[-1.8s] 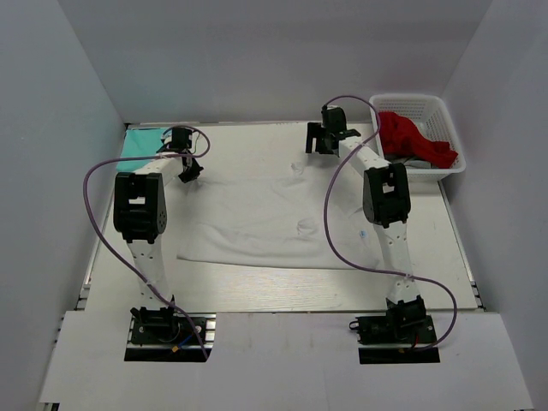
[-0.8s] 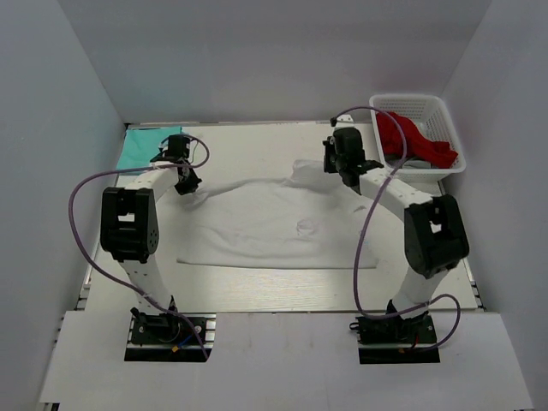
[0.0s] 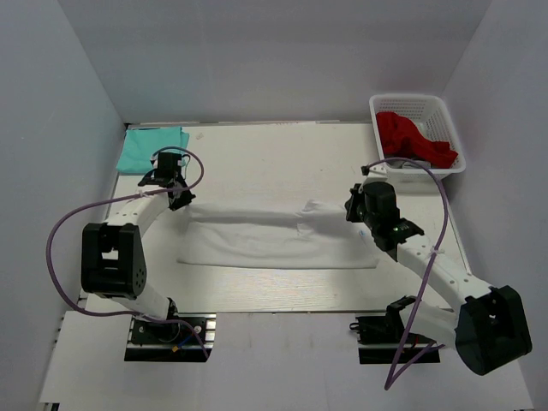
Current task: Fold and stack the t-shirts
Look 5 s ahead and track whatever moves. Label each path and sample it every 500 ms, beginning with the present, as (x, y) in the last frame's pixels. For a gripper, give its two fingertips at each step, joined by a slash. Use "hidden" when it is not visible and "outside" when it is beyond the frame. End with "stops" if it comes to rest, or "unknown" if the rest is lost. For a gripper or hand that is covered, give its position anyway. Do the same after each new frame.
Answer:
white t-shirt: (278, 237) (278, 237) (278, 237) (272, 238) (268, 240) (267, 241) (263, 248) (260, 253) (259, 259) (258, 263) (257, 265)
robot's left gripper: (186, 202)/(186, 202) (161, 231)/(182, 212) (187, 210)/(207, 193) (183, 231)/(204, 215) (177, 232)/(199, 217) (177, 232)/(199, 216) (176, 232)/(198, 217) (176, 233)/(198, 218) (176, 234)/(198, 219) (176, 234)/(198, 219) (174, 239)/(196, 223)
robot's right gripper: (347, 203)/(347, 203) (330, 253)/(352, 254) (310, 220)/(332, 218) (291, 242)/(309, 239) (293, 253)/(310, 245) (278, 225)/(298, 220) (274, 247)/(293, 242) (272, 254)/(291, 247) (269, 272)/(288, 263) (265, 284)/(284, 272) (292, 274)/(316, 269)

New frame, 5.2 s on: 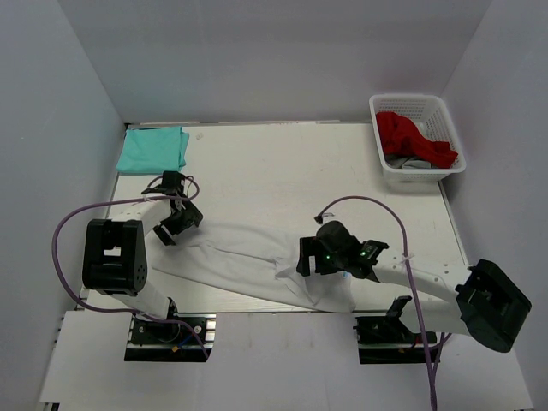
white t-shirt: (257, 265) (265, 235) (266, 226) (261, 233) (260, 234) (261, 234) (273, 218) (284, 203) (284, 203) (286, 204) (289, 207)
robot's left gripper: (173, 242)/(195, 226) (176, 234)/(197, 218) (199, 258)/(221, 242) (219, 262)/(244, 252) (211, 228)/(236, 218) (211, 242)/(235, 231) (219, 239)/(243, 228) (221, 239)/(244, 229) (219, 238)/(243, 228) (218, 238)/(242, 228) (215, 248)/(239, 238)
robot's right gripper: (297, 269)/(321, 265) (296, 228)/(316, 230) (301, 171)/(321, 175) (293, 161)/(313, 159) (290, 188)/(315, 189) (290, 204)/(313, 207) (295, 165)/(315, 162) (290, 149)/(313, 144) (289, 154)/(311, 148) (301, 168)/(323, 163) (302, 169)/(327, 168)

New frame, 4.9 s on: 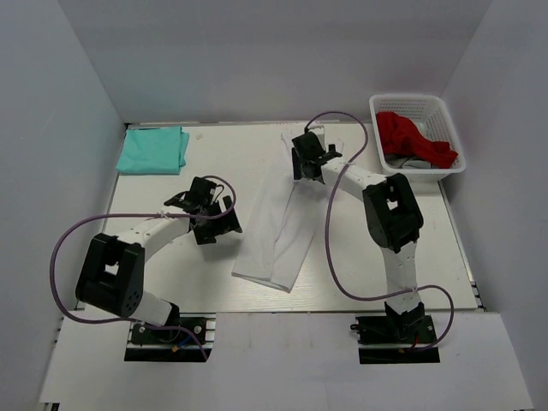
white t-shirt: (289, 207) (289, 208) (289, 208) (289, 212) (289, 214) (293, 199) (294, 193) (295, 190) stops
robot's left gripper: (217, 240)/(241, 231) (217, 271)/(241, 262) (237, 275)/(239, 274) (242, 279)/(242, 279) (251, 272)/(251, 272) (265, 216)/(265, 216) (269, 191)/(269, 191) (269, 183)/(269, 183) (268, 181)/(268, 181) (255, 153)/(278, 146) (221, 192)/(246, 184)
robot's right gripper: (304, 173)/(328, 171) (291, 230)/(314, 228) (283, 287)/(302, 288) (291, 290)/(291, 290) (297, 287)/(297, 287) (304, 241)/(304, 241) (315, 214)/(315, 214) (316, 206)/(316, 206) (315, 202)/(315, 202) (319, 167)/(333, 173) (286, 200)/(306, 200)

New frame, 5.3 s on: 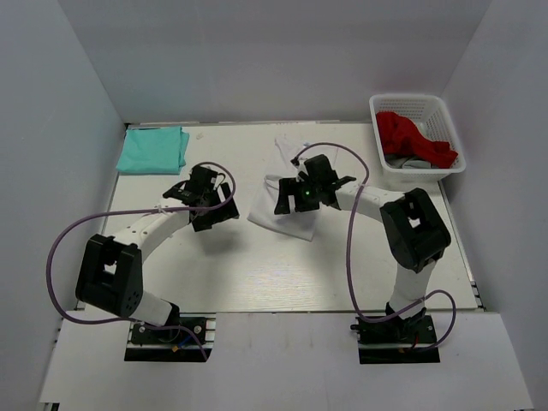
white t-shirt: (294, 187) (294, 186) (294, 184) (294, 183) (294, 183) (292, 192) (284, 210) (278, 224) (274, 229) (272, 224) (275, 205)
robot's left gripper: (212, 226)/(237, 216) (209, 230)/(234, 220) (212, 225)/(237, 216) (240, 221)/(256, 216) (255, 217)/(258, 216) (255, 222)/(255, 222) (253, 230)/(253, 230) (250, 226)/(250, 226) (242, 218)/(242, 218) (243, 198)/(243, 198) (253, 176)/(253, 176)
robot's right gripper: (275, 211)/(295, 209) (274, 191)/(295, 190) (282, 168)/(305, 170) (300, 221)/(321, 227) (299, 229)/(313, 235) (307, 234)/(307, 234) (311, 249)/(311, 249) (312, 241)/(312, 241) (305, 240)/(305, 240) (306, 215)/(306, 215) (311, 190)/(311, 190)

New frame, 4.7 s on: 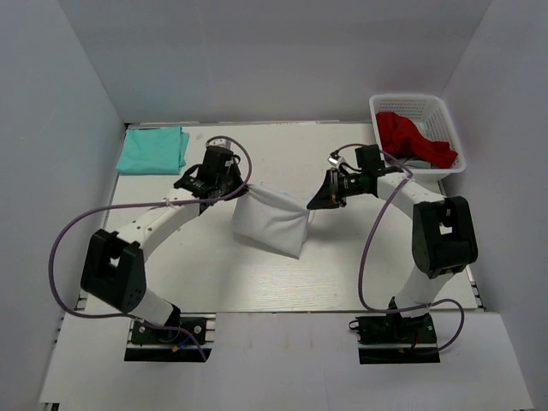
white t-shirt: (272, 219) (276, 197) (277, 188) (277, 187) (277, 196) (277, 202) (278, 202) (276, 203) (276, 203) (271, 201) (269, 201)
robot's left gripper: (246, 188)/(246, 188) (257, 168)/(257, 168) (247, 150)/(270, 145) (255, 183)/(277, 178) (246, 203)/(268, 197) (254, 192)/(277, 189) (283, 220)/(302, 221) (277, 211)/(298, 214) (257, 167)/(281, 169) (242, 182)/(264, 180) (233, 176)/(257, 171)
robot's right gripper: (308, 207)/(308, 207) (312, 183)/(313, 184) (314, 163)/(330, 171) (281, 192)/(294, 198) (287, 206)/(300, 213) (290, 183)/(305, 186) (274, 172)/(287, 179) (275, 165)/(288, 172) (284, 166)/(297, 171) (287, 214)/(298, 223) (290, 196)/(303, 201)

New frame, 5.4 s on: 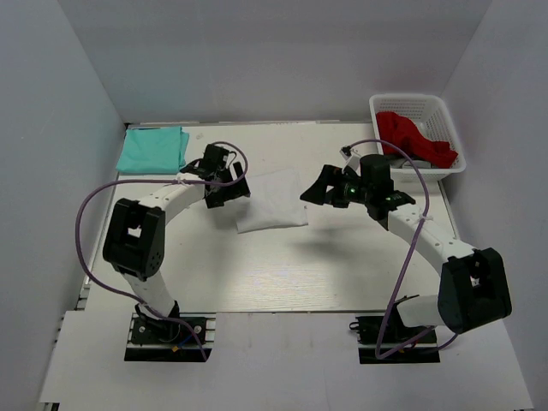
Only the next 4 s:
white t-shirt: (269, 201) (271, 199) (266, 195) (240, 182) (200, 155) (171, 134) (162, 135) (159, 141) (158, 143)
robot's left gripper: (225, 203)/(248, 195) (238, 208)/(253, 204) (249, 194)/(249, 194) (217, 170)/(217, 170) (185, 136)/(185, 136) (159, 111)/(159, 111) (149, 117)/(149, 117) (115, 132)/(139, 134) (128, 130)/(155, 124)
robot's right gripper: (301, 196)/(317, 198) (305, 201)/(323, 204) (312, 200)/(333, 203) (322, 204)/(344, 206) (329, 199)/(353, 202) (323, 194)/(347, 196) (322, 188)/(345, 191) (323, 185)/(346, 188) (326, 188)/(349, 190)

